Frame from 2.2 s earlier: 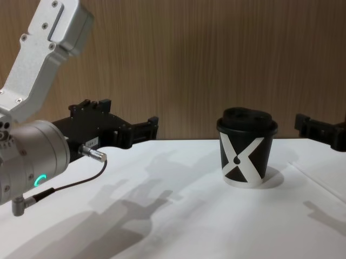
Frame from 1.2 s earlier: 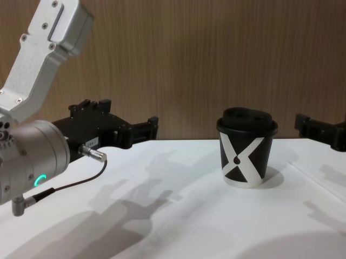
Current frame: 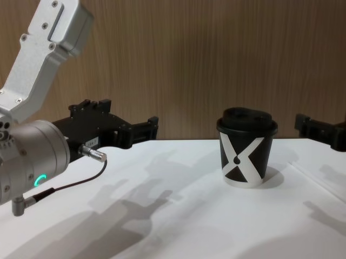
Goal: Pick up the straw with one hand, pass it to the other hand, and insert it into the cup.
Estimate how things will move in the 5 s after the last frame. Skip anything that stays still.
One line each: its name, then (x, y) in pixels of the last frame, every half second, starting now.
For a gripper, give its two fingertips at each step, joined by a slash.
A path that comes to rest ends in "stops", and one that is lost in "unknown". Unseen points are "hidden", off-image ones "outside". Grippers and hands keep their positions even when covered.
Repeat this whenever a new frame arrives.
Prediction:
white straw: (321, 183) (321, 183) (321, 183) (321, 183) (321, 183) (321, 183) (321, 183) (321, 183) (321, 183) (321, 183) (314, 186)
right gripper: (300, 124)/(345, 110) (302, 131)/(345, 117) (306, 144)/(345, 129) (312, 161)/(345, 144) (317, 177)/(345, 159) (322, 189)/(345, 170) (326, 200)/(345, 180) (328, 206)/(345, 184) (330, 211)/(345, 189) (337, 211)/(345, 195) outside

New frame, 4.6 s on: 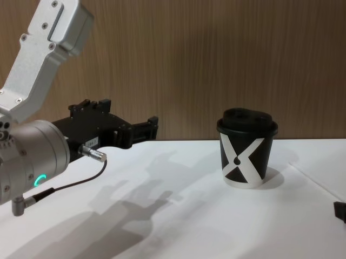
white straw: (321, 183) (312, 186) (319, 178) (322, 145) (318, 91) (304, 38) (333, 5) hidden hidden hidden hidden
left gripper: (106, 106)/(154, 127) (106, 106)/(154, 127) (106, 106)/(154, 127) (106, 106)/(154, 127) (106, 106)/(154, 127) (106, 106)/(154, 127) (106, 106)/(154, 127) (111, 93)/(158, 109) (116, 75)/(163, 85) (128, 41)/(174, 34) (164, 22)/(204, 0)

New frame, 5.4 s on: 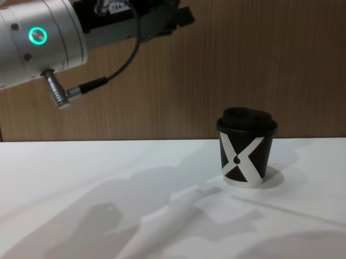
left gripper: (188, 16)/(234, 0) (209, 3)/(261, 0) outside outside outside outside outside outside outside outside outside

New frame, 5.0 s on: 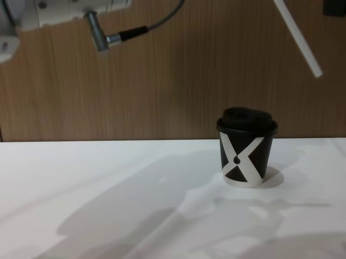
white straw: (296, 33) (267, 38) (248, 41) (247, 46) (249, 47) (251, 48) (252, 49) (254, 51) (256, 54) (257, 59) (258, 66)
left gripper: outside outside outside outside outside outside outside (253, 0)/(257, 0) (255, 2)/(259, 3) (257, 9)/(262, 10) (259, 20)/(264, 21)

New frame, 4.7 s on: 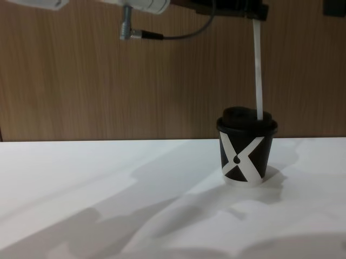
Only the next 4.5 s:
white straw: (258, 62) (258, 69) (256, 74) (257, 82) (263, 94) stops
left gripper: (258, 11)/(263, 13) (259, 25)/(264, 27) (257, 38)/(262, 40) (256, 45)/(266, 49) (256, 45)/(277, 51) (243, 46)/(279, 58) (234, 53)/(274, 63) (221, 44)/(261, 47) (206, 38)/(246, 39) (198, 35)/(237, 34)
right gripper: (329, 7)/(345, 6) (329, 7)/(345, 6) (329, 7)/(345, 6) (329, 7)/(345, 6) (329, 7)/(345, 6) (324, 0)/(345, 0) outside (289, 2)/(343, 3) (280, 9)/(336, 10) (275, 12)/(332, 14)

